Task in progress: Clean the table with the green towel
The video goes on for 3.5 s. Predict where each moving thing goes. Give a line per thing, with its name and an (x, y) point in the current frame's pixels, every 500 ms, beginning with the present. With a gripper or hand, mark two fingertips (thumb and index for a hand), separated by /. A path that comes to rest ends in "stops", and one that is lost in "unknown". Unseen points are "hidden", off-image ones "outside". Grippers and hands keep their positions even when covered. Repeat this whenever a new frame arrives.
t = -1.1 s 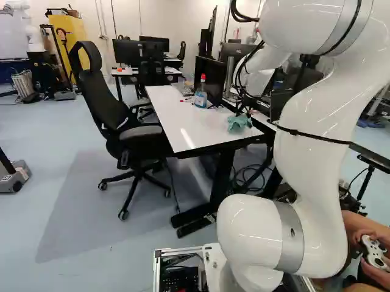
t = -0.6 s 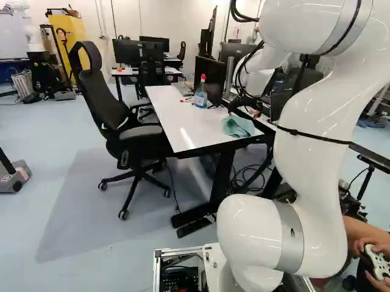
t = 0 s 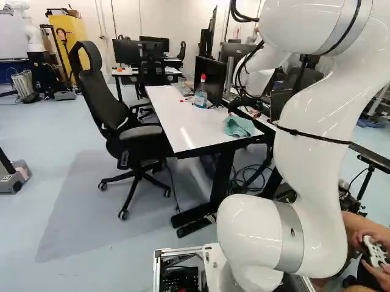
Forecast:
white game controller: (375, 252) (374, 234) (375, 231) (375, 241) (375, 245) (372, 242) hidden hidden
human hand on the left: (371, 240)/(360, 242) (373, 224)/(361, 224) (374, 221)/(363, 220) (374, 231)/(362, 229) (374, 236)/(362, 233) (372, 233)/(364, 229) outside outside
human hand on the right: (381, 265)/(362, 260) (376, 242)/(360, 239) (374, 235)/(360, 234) (375, 250)/(360, 247) (375, 256)/(359, 253) (372, 250)/(358, 248) (376, 241)/(366, 245) outside
robot's right gripper: (230, 115)/(252, 118) (229, 115)/(251, 119) (226, 116)/(248, 119) (221, 117)/(243, 120) (213, 120)/(237, 122) (207, 125)/(231, 126) (203, 129)/(228, 129) (201, 132)/(227, 132)

